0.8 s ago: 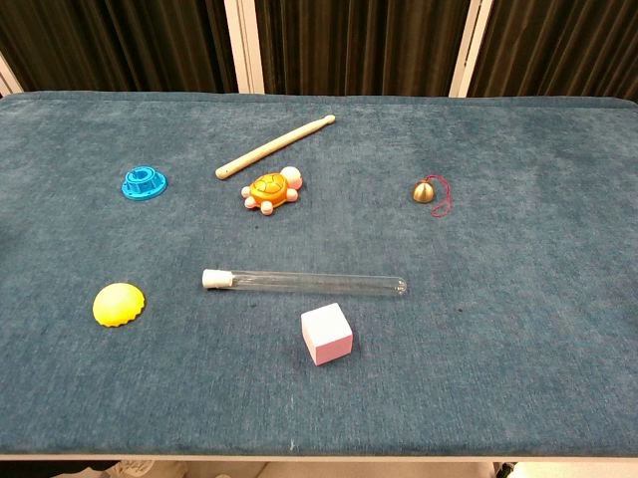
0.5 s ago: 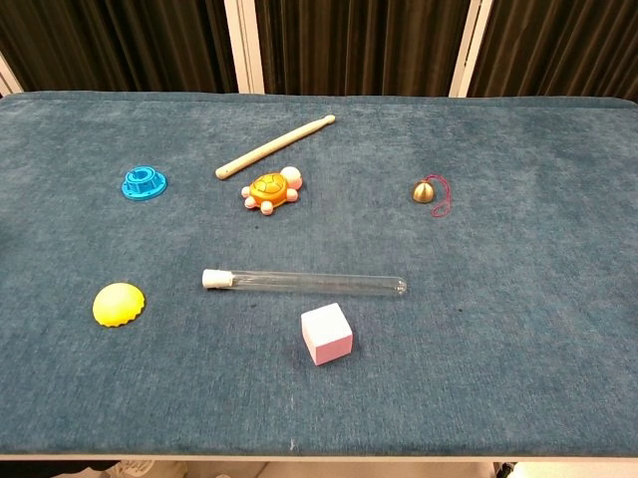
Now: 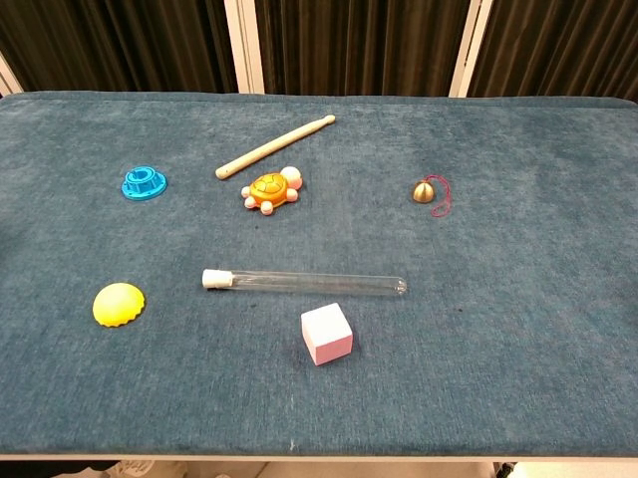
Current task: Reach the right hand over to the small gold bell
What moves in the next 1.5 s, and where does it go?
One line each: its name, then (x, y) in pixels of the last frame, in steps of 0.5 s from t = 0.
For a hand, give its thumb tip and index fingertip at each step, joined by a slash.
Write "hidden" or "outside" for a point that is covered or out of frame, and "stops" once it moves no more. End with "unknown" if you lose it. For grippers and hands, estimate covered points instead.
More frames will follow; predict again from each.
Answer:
right robot hand: outside (554, 195)/(524, 147) (471, 195)/(449, 159) (431, 202)/(419, 177)

